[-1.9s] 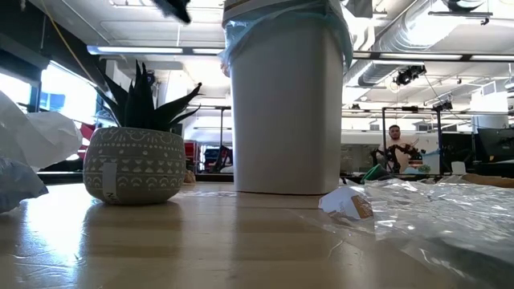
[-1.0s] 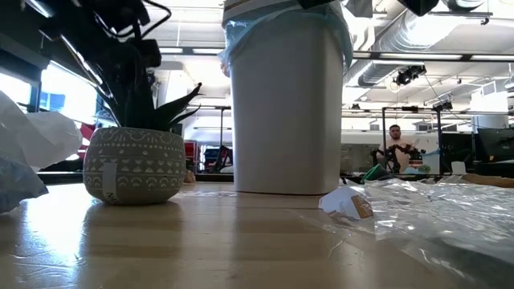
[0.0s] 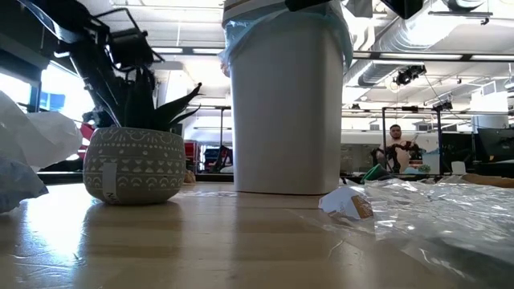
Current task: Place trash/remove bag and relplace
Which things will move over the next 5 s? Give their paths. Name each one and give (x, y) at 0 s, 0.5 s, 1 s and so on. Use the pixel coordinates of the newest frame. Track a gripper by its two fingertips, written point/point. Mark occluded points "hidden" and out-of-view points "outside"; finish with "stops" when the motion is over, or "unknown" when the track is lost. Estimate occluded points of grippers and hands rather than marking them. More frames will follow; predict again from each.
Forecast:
tan crumpled napkin: hidden hidden hidden (187, 142) (189, 76) (193, 25) hidden hidden hidden hidden hidden
brown crumpled paper scrap: (177, 176) (188, 175) (200, 175) (206, 175) stops
robot's left gripper: (127, 148)/(138, 149) (134, 170)/(146, 172) (140, 173)/(141, 173) (155, 107)/(155, 107) (155, 43)/(155, 43) outside outside outside outside (266, 5)/(266, 5) (261, 26)/(262, 26)
robot's right gripper: outside/(286, 9) outside/(286, 9) outside/(286, 8) outside/(286, 8) outside/(290, 3) outside/(289, 1) outside outside/(275, 3) outside/(266, 5) outside outside

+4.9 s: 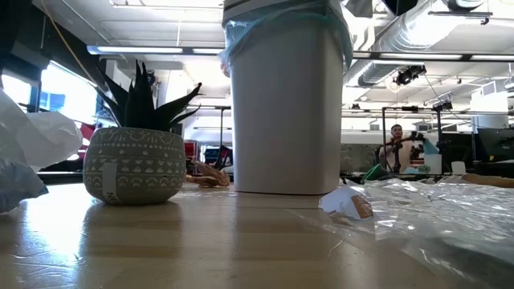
robot's left gripper: (264, 25)/(264, 25) (260, 19)/(262, 16) outside outside (280, 40)/(280, 40) (284, 1)/(284, 1) outside outside outside (151, 32)/(151, 32) (148, 27)/(148, 27)
robot's right gripper: outside outside outside outside outside outside outside (221, 43)/(240, 64) (233, 137)/(248, 142) (225, 187)/(240, 187) (212, 171)/(226, 172)

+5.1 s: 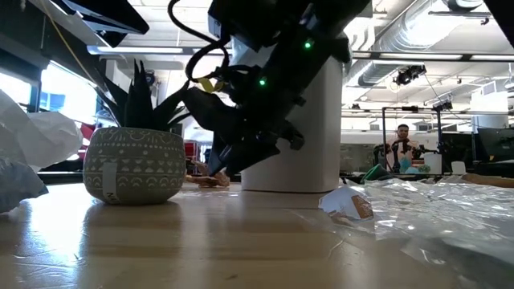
small clear plastic wrapper: (207, 193) (207, 193) (222, 193) (255, 180) (266, 122) (255, 34) hidden hidden hidden hidden hidden
robot's left gripper: (148, 27)/(148, 27) (150, 21)/(150, 21) (152, 16)/(152, 16) (151, 10)/(150, 10) (153, 14)/(153, 14) (154, 17)/(154, 17) (155, 14)/(155, 14) (155, 13)/(155, 13) (155, 12)/(155, 12) (157, 9)/(157, 9) (154, 7)/(154, 7)
robot's right gripper: (212, 171)/(226, 172) (198, 201)/(213, 201) (230, 219)/(231, 219) (275, 199)/(275, 199) (263, 113)/(263, 114) (257, 18)/(257, 18) outside outside (300, 36)/(300, 36) (289, 31)/(289, 31) (287, 26)/(287, 26)

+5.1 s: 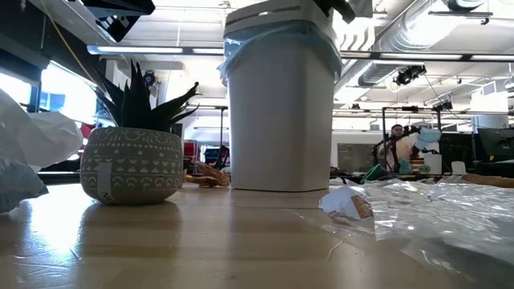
brown crumpled paper scrap: (206, 175) (206, 175) (206, 175) (206, 175) (206, 175) (206, 175) (206, 175) (210, 175) (214, 176) stops
robot's left gripper: (154, 7)/(154, 7) (154, 7)/(154, 7) (153, 8)/(153, 8) (154, 90)/(154, 90) (160, 131)/(164, 128) (162, 168)/(169, 168) (160, 170)/(169, 170) (158, 195)/(166, 197) (146, 184)/(146, 184) (177, 106)/(177, 106) outside
robot's right gripper: (286, 25)/(288, 26) (281, 14)/(290, 20) outside outside outside outside outside outside stops

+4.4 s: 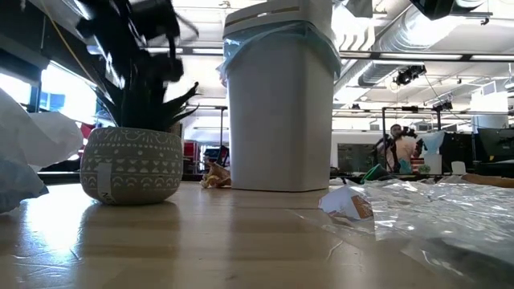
robot's left gripper: (167, 131)/(167, 131) outside (270, 6)/(270, 6) (275, 33)/(278, 29) (259, 25)/(265, 20) (220, 21)/(223, 15) (178, 20)/(177, 13) (144, 77)/(145, 75) (133, 131)/(140, 131) (117, 154)/(126, 155) (118, 163)/(128, 164)

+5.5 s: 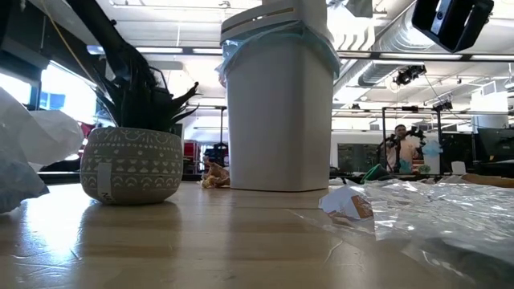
white crumpled paper: (29, 149) (29, 146) (28, 144) (47, 171) (48, 177) stops
blue spray bottle: hidden hidden hidden (42, 111) (72, 110) (64, 108) stops
robot's left gripper: (118, 172)/(128, 173) (116, 178)/(125, 180) (144, 183)/(153, 181) (174, 147)/(180, 143) (131, 141)/(132, 141) (139, 158)/(146, 157) (143, 176)/(150, 177) (144, 182)/(152, 183) (146, 183)/(147, 183) (148, 155)/(148, 155) (192, 33)/(192, 33)

